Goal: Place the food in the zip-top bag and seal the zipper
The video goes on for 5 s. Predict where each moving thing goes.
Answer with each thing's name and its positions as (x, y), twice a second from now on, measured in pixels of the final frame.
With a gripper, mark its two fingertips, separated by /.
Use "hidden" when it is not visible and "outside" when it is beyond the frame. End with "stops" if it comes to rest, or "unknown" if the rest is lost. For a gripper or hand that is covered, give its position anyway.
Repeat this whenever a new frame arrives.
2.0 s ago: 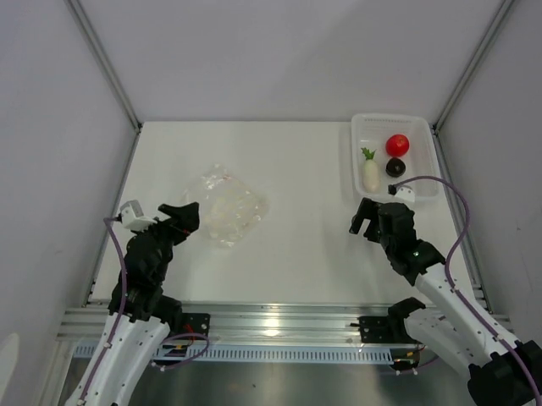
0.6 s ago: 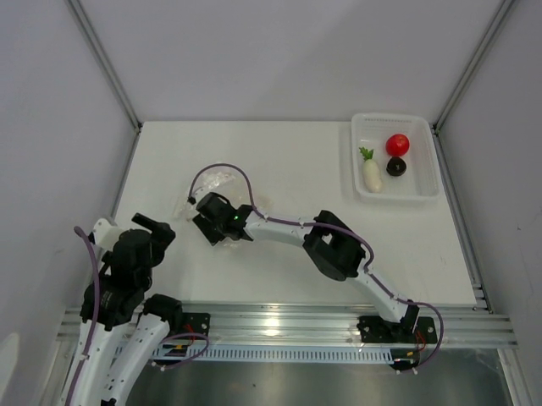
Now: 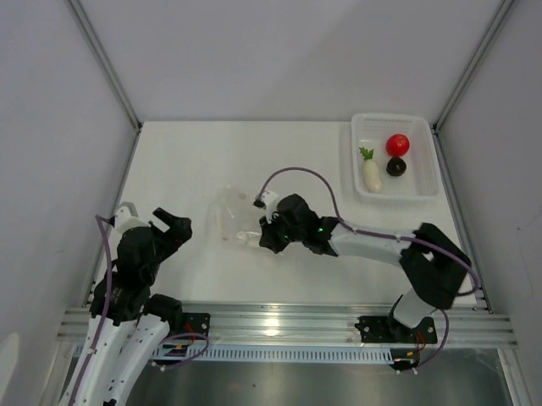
clear zip-top bag: (244, 220) (286, 228) (280, 241) (278, 244) (262, 217) (253, 212) (249, 216) (247, 221) (245, 227) (243, 227) (238, 233)
robot's left gripper: (165, 236)/(187, 219) (213, 231)/(230, 221) (230, 229)/(243, 217) (243, 228)/(249, 220) (246, 215)/(246, 215) (241, 211)/(241, 211) (238, 213)/(238, 213) (238, 216)/(238, 216) (231, 217)/(249, 219) (235, 220)/(235, 220) (226, 219)/(226, 219)
robot's right gripper: (261, 243)/(261, 243) (292, 247)/(292, 247) (289, 263)/(289, 263) (287, 265)/(287, 265) (280, 255)/(288, 244) (253, 205)/(273, 198) (254, 218)/(273, 215) (264, 213)/(270, 213) (259, 215)/(259, 215) (260, 217)/(260, 217) (274, 221)/(274, 221)

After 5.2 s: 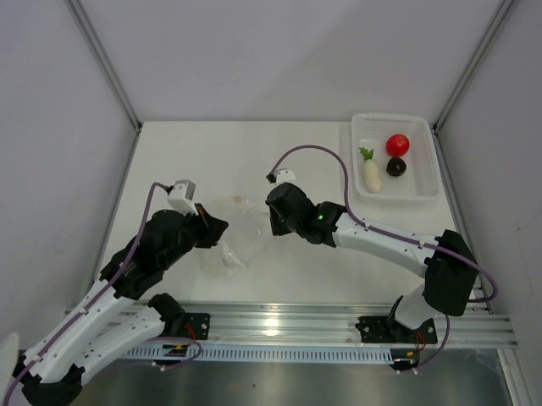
clear zip-top bag: (236, 234) (236, 238) (238, 235) (242, 228) (246, 230) (247, 232) stops
white radish with green leaves: (371, 172) (371, 172) (371, 172) (371, 172) (371, 172) (371, 172) (369, 171) (374, 153) (331, 190) (289, 229) (277, 243)
robot's left gripper: (226, 223)/(226, 223) (228, 227)/(228, 227) (226, 223)/(226, 223) (237, 215)/(237, 215) (244, 217)/(244, 217) (248, 219)/(248, 219) stops
robot's right gripper: (273, 222)/(273, 222) (262, 233)/(284, 226) (285, 203)/(316, 201) (362, 151)/(388, 165) (363, 148)/(386, 157) (360, 161)/(381, 169) (363, 172)/(377, 177) (366, 153)/(381, 159) (296, 175)/(312, 176) (280, 236)/(293, 234) (263, 242)/(274, 247)

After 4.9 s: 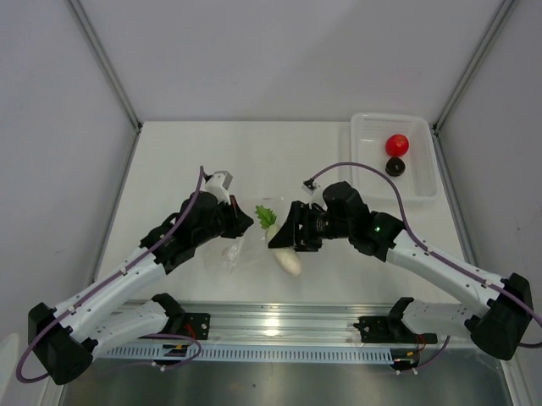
clear zip-top bag: (246, 234) (246, 234) (249, 237) (253, 239) (257, 239) (261, 239) (260, 239) (259, 237) (256, 241) (251, 250) (254, 249)
white radish with green leaves: (280, 244) (264, 240) (267, 237) (272, 228) (273, 232) (262, 246) (255, 248) (255, 244) (254, 245) (246, 250) (244, 249)
robot's left gripper: (252, 220)/(252, 220) (252, 220)/(252, 220) (254, 223)/(254, 223) (262, 225)/(262, 225) (266, 225)/(266, 225) (266, 225)/(266, 225) (264, 225)/(264, 225) (257, 220)/(257, 220) (251, 226)/(251, 226) (253, 240)/(253, 240) (260, 240)/(260, 240)
robot's right gripper: (270, 245)/(282, 248) (255, 240)/(266, 248) (258, 232)/(270, 241) (262, 221)/(275, 230) (265, 224)/(279, 230) (268, 226)/(287, 231) (278, 222)/(295, 224) (296, 223)/(321, 225) (334, 189)/(359, 201) (372, 158)/(394, 175) (393, 153)/(413, 170)

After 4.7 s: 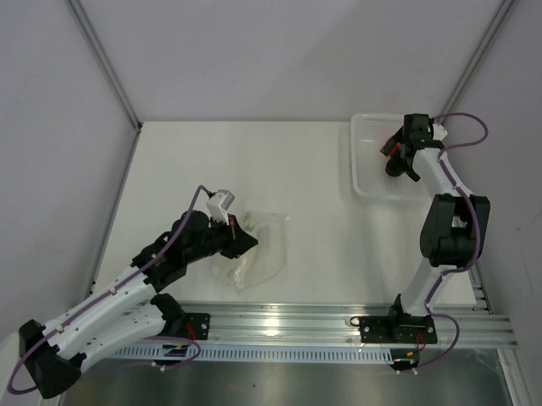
clear zip-top bag: (252, 250) (255, 249) (254, 249) (253, 249) (252, 249) (254, 246) (259, 245) (265, 246) (268, 249) (269, 252) (270, 255)
white radish with green leaves: (243, 250) (245, 248) (244, 248) (244, 249) (243, 248) (244, 244) (249, 244) (258, 248) (264, 252) (264, 256) (265, 265)
dark round fruit: (395, 167) (395, 167) (393, 167) (391, 167) (367, 168) (331, 195) (311, 230) (301, 253) (289, 257) (284, 252) (291, 245)
robot's left gripper: (257, 241)/(257, 241) (260, 240)/(260, 240) (259, 239)/(259, 239) (257, 239)/(257, 239) (256, 239)/(256, 239) (257, 239)/(257, 239) (263, 235)/(263, 235) (273, 234)/(273, 234) (275, 237)/(275, 237) stops
robot's right gripper: (389, 156)/(410, 174) (392, 151)/(412, 168) (389, 157)/(407, 172) (388, 158)/(401, 169) (370, 153)/(385, 163) (316, 185)/(334, 188) (315, 234)/(331, 228) (295, 254)/(307, 242) (281, 258)/(293, 245) (276, 254)/(289, 241) (285, 242)/(301, 231)

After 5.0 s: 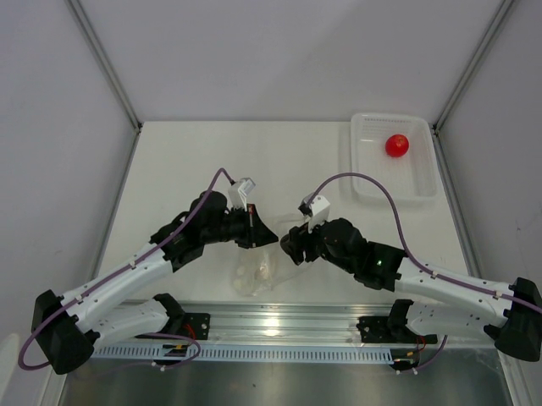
white radish with green leaves: (265, 265) (262, 265) (260, 265) (257, 264) (255, 263) (254, 263) (250, 260) (247, 258) stops
dark round fruit: (291, 244) (286, 249) (281, 254) (278, 256) (277, 254) (275, 254) (272, 254) stops
robot's right gripper: (284, 244)/(300, 233) (285, 238)/(307, 226) (293, 234)/(316, 223) (314, 209)/(341, 205) (363, 145)/(389, 155) (382, 128)/(402, 147) (401, 143)/(410, 166) (396, 139)/(403, 162) (395, 142)/(402, 163) (394, 140)/(406, 161) (397, 136)/(411, 155)

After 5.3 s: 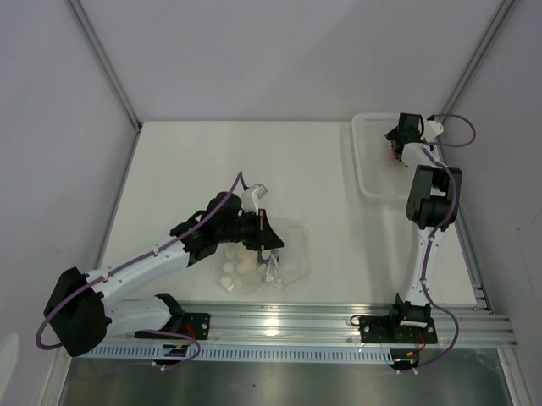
clear zip-top bag: (264, 255) (263, 255) (259, 258) (268, 260) (277, 259) (272, 265) (268, 270) (269, 271) (270, 271) (269, 274) (270, 276)
white radish with green leaves: (246, 257) (246, 257) (243, 259) (256, 264) (270, 262) (267, 267) (261, 273) stops
dark round fruit: (268, 255) (268, 255) (265, 257) (276, 262) (284, 263) (279, 268) (274, 270) stops
red tomato: (401, 147) (394, 146) hidden (345, 184) (307, 240) (286, 279) (283, 274) (266, 287) stops
robot's left gripper: (283, 244)/(283, 244) (282, 245)/(282, 245) (277, 247)/(277, 247) (271, 243)/(271, 243) (277, 242)/(277, 242) (274, 247)/(274, 247) (271, 252)/(271, 252) (268, 254)/(268, 254) (268, 255)/(268, 255) (269, 259)/(269, 259) (274, 262)/(274, 262)
robot's right gripper: (396, 140)/(409, 157) (390, 138)/(404, 152) (372, 131)/(391, 144) (337, 180)/(359, 186) (297, 254)/(312, 241) (281, 291)/(297, 271) (277, 282)/(299, 262) (284, 266)/(308, 249) (306, 273)/(321, 264) (297, 280)/(306, 274) (295, 277)/(295, 277)

